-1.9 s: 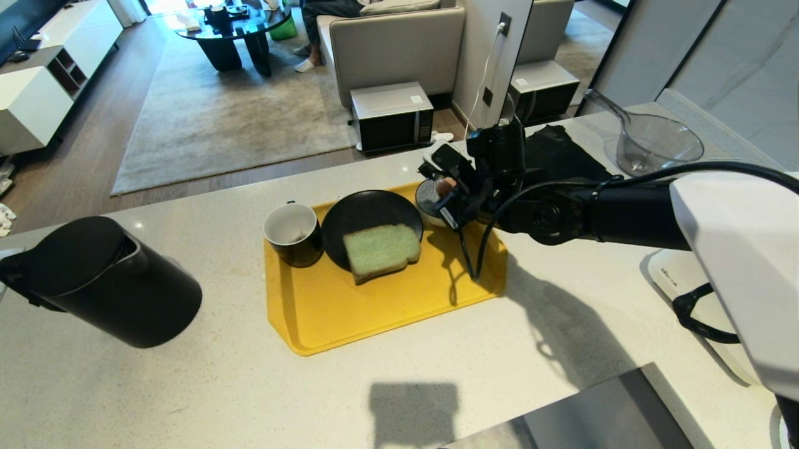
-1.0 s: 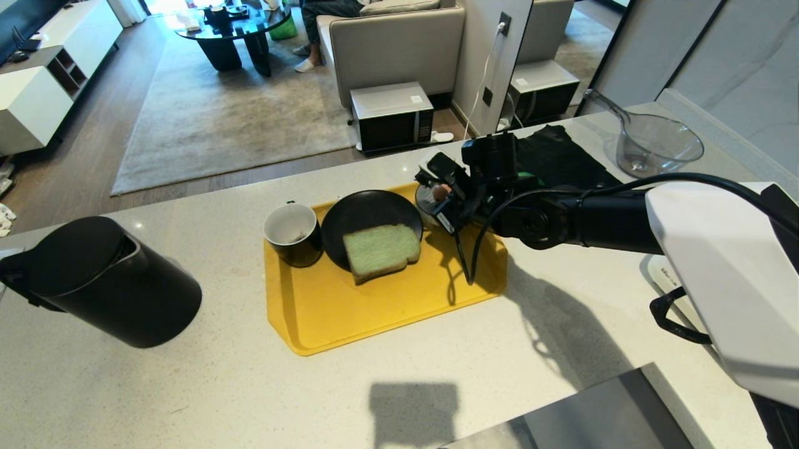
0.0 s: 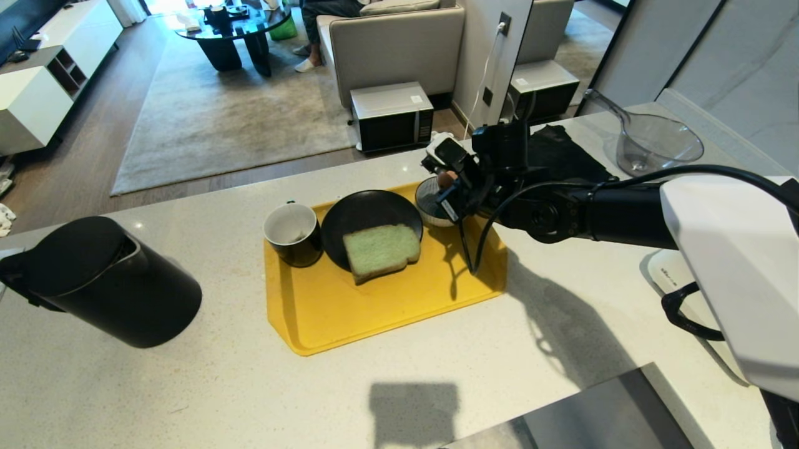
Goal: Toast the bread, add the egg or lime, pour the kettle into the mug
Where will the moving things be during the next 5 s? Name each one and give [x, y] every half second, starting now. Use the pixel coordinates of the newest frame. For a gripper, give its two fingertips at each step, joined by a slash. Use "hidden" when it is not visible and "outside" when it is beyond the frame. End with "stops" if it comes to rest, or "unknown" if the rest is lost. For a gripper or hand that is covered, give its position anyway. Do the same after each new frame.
robot's right gripper: [441, 188]/[457, 174] [440, 183]/[457, 169] [440, 182]/[457, 168] [440, 182]/[457, 168] [440, 182]/[457, 167] [440, 180]/[457, 166] [441, 179]/[458, 165] [442, 177]/[459, 163] [445, 183]/[462, 169] [448, 188]/[465, 173] [455, 198]/[471, 182]

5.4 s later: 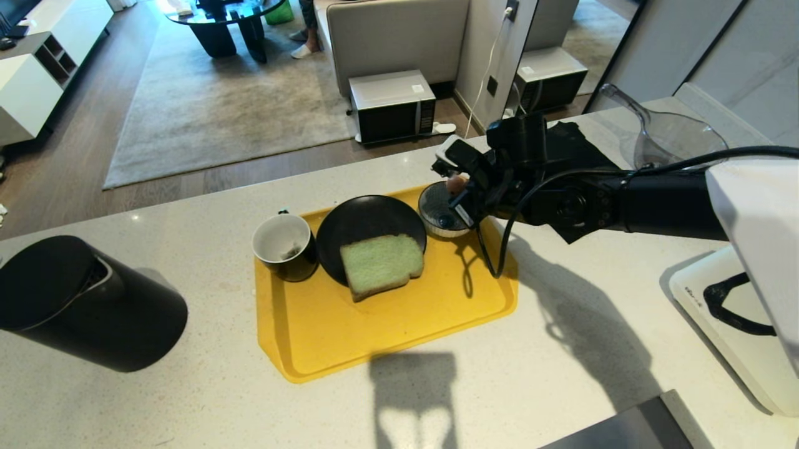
brown egg: [458, 185] [455, 193] [452, 200] [452, 202] [451, 210] [454, 214] stops
robot's right gripper: [452, 196]/[467, 180] [448, 208]/[463, 192] [447, 212]/[461, 196] [446, 213]/[465, 192] [439, 217]/[468, 184] [439, 206]/[475, 168] [446, 173]/[496, 142] [525, 123]/[571, 112] outside outside outside

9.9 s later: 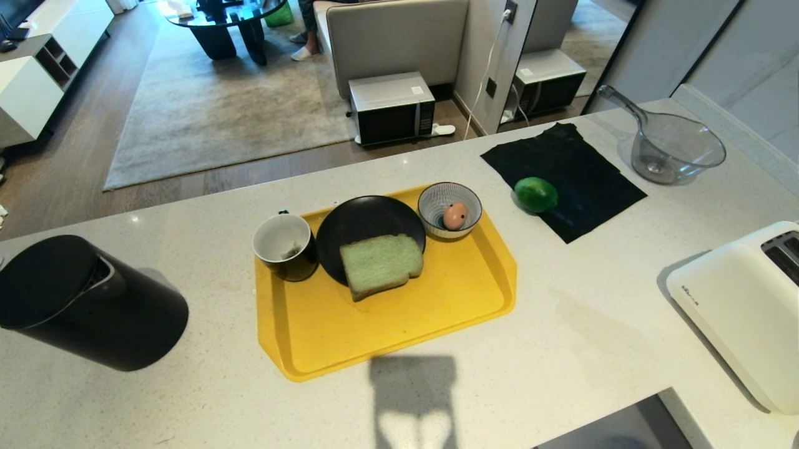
brown egg: [456, 216] [456, 216] [452, 216] [485, 220] [531, 225] [537, 226] [537, 226] [537, 226] [536, 227] [529, 235] [525, 240]

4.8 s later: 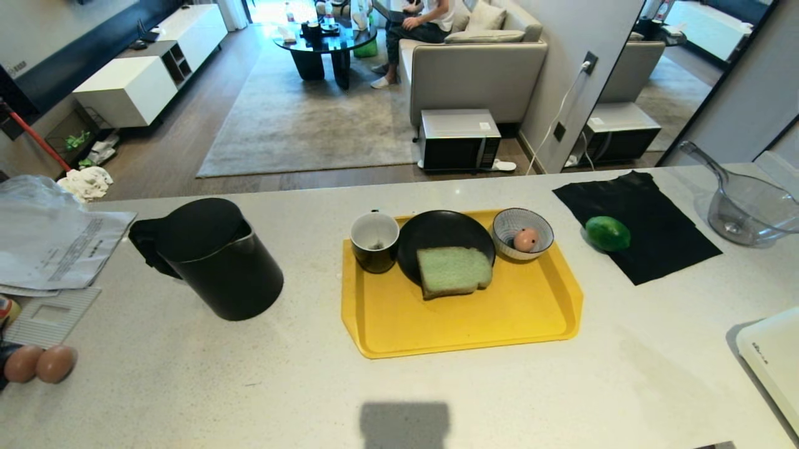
robot's left gripper: outside outside outside outside outside outside outside outside outside outside [18, 350]/[20, 349]

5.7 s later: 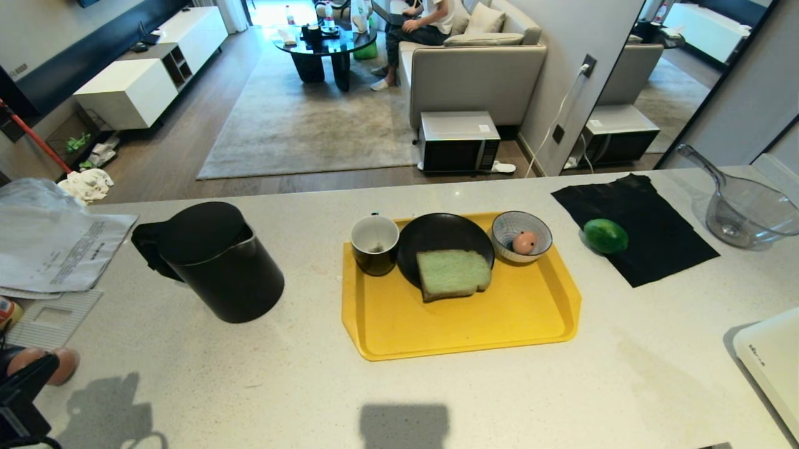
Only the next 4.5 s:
robot's left gripper: [48, 362]/[50, 362] [58, 349]/[59, 348] [70, 313]/[72, 312] [92, 303]/[93, 303] [88, 298]/[89, 298] [74, 302]/[75, 302] [19, 274]/[20, 273] [54, 318]/[55, 318] [61, 315]/[89, 317] [90, 284]/[126, 291]

